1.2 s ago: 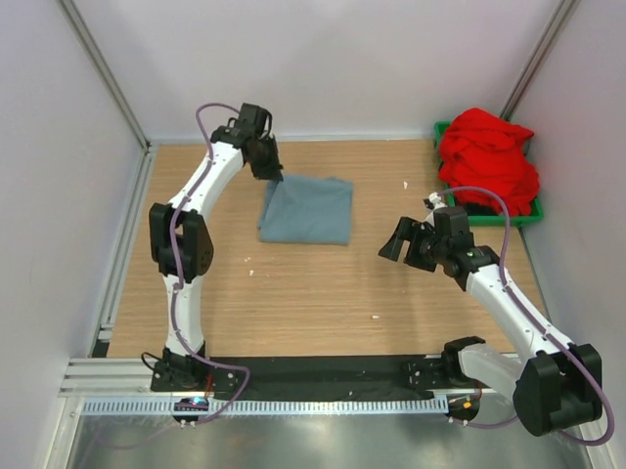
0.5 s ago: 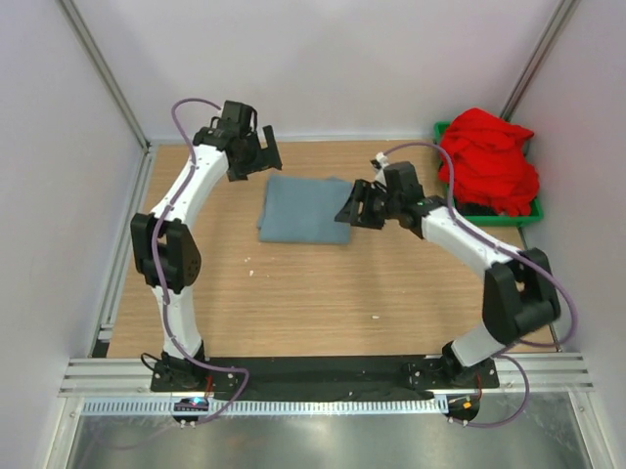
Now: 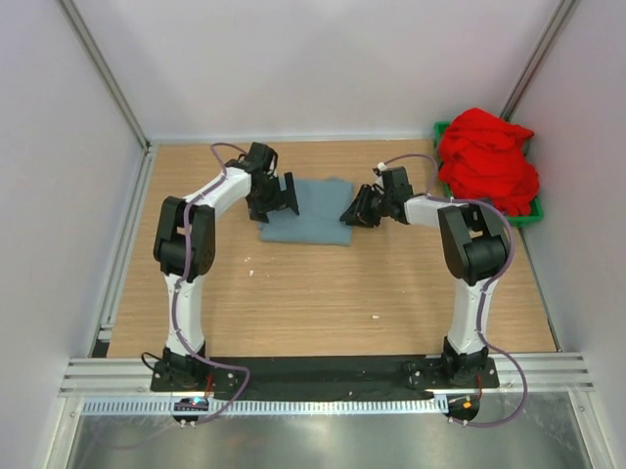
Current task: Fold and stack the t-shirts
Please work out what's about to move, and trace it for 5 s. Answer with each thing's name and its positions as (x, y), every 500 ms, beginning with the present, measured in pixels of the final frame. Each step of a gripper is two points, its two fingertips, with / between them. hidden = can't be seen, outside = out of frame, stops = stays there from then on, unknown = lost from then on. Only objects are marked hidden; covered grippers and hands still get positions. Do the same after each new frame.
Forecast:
folded blue-grey t-shirt: (306, 211) (307, 231) (305, 235) (304, 236) (272, 205) (211, 183) (194, 175) (186, 171) stops
robot's left gripper: (270, 221)/(298, 213) (259, 247)/(290, 239) (248, 219)/(272, 212) (269, 221)/(270, 220) (244, 186)/(245, 186) (177, 172)/(178, 171) (138, 145)/(158, 142) (130, 134)/(160, 127) (221, 118)/(250, 104) (200, 190)/(241, 188) (199, 207)/(239, 203)
robot's right gripper: (341, 220)/(347, 223) (348, 237)/(367, 245) (358, 255)/(382, 259) (362, 296)/(385, 301) (354, 301)/(374, 304) (354, 299)/(373, 302) (358, 296)/(377, 299) (358, 296)/(378, 299) (358, 297)/(378, 301) (357, 296)/(379, 301) (364, 292)/(387, 300)

